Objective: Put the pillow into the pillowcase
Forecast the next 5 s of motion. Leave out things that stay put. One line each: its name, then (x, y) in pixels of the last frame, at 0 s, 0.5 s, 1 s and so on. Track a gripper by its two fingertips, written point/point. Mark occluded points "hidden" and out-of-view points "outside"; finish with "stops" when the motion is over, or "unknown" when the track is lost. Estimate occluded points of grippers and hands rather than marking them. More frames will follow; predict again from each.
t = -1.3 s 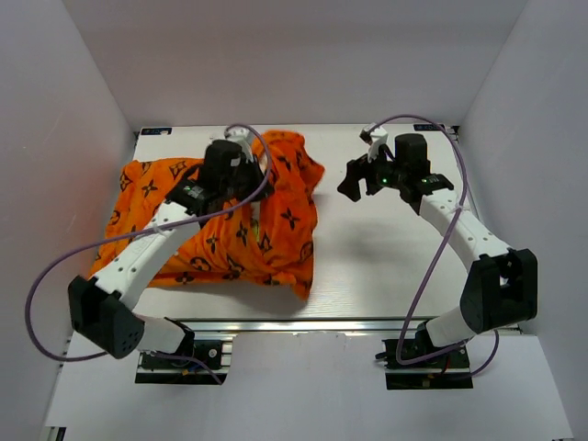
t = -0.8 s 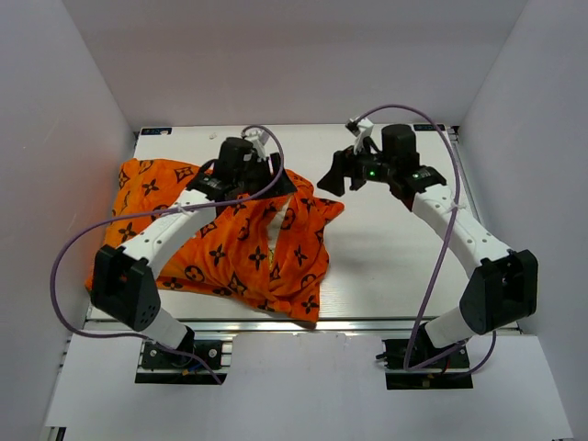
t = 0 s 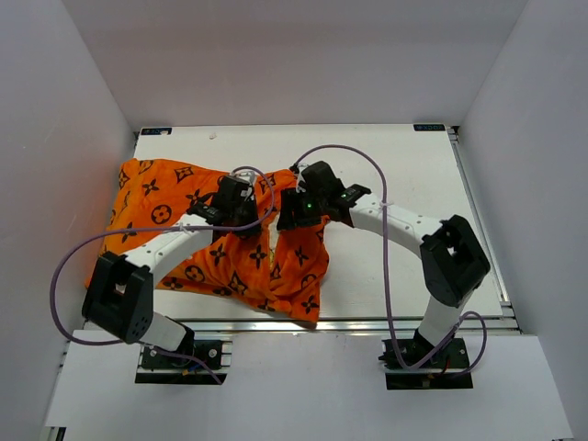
robot's left gripper: (261, 230)/(261, 230) (270, 231)/(270, 231) (278, 225)/(278, 225) (257, 190)/(257, 190) (263, 222)/(268, 221) (281, 222)/(288, 220) (285, 222)/(285, 222) (289, 167)/(289, 167) (283, 186)/(298, 182) (185, 190)/(209, 181) (189, 248)/(212, 238)
robot's right gripper: (278, 227)/(294, 224) (285, 218)/(285, 218) (256, 195)/(272, 184) (288, 204)/(305, 190) (288, 218)/(304, 207) (298, 226)/(307, 220) (299, 226)/(308, 220) (304, 222)/(315, 216) (334, 173)/(349, 157) (302, 294)/(295, 261) (289, 259)/(288, 249)

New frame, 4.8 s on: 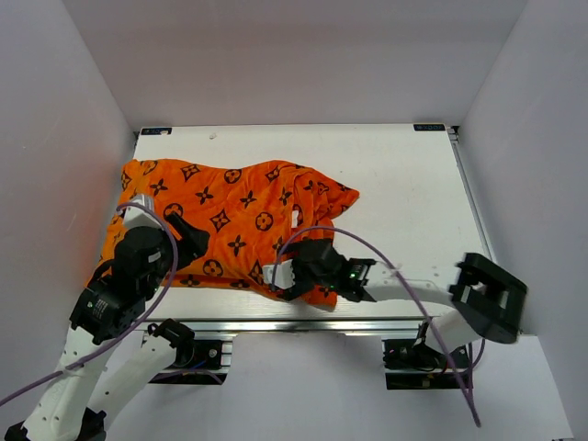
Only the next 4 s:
orange patterned pillowcase: (221, 228) (219, 213) (237, 211) (245, 205) (271, 190) (227, 157) (234, 198) (235, 211) (235, 211)
robot's left gripper: (185, 243)/(207, 232) (199, 242)/(227, 239) (245, 222)/(269, 237) (259, 226)/(268, 239) (309, 153)/(310, 153) (210, 170)/(206, 149) (159, 171)/(181, 151) (191, 200)/(211, 190) (198, 181)/(217, 177)
robot's right gripper: (290, 274)/(287, 246) (293, 207)/(293, 204) (343, 205)/(355, 181) (361, 202)/(376, 174) (390, 187)/(421, 162) (396, 179)/(430, 159) (384, 184)/(414, 163) (372, 189)/(397, 174) (383, 178)/(411, 172)

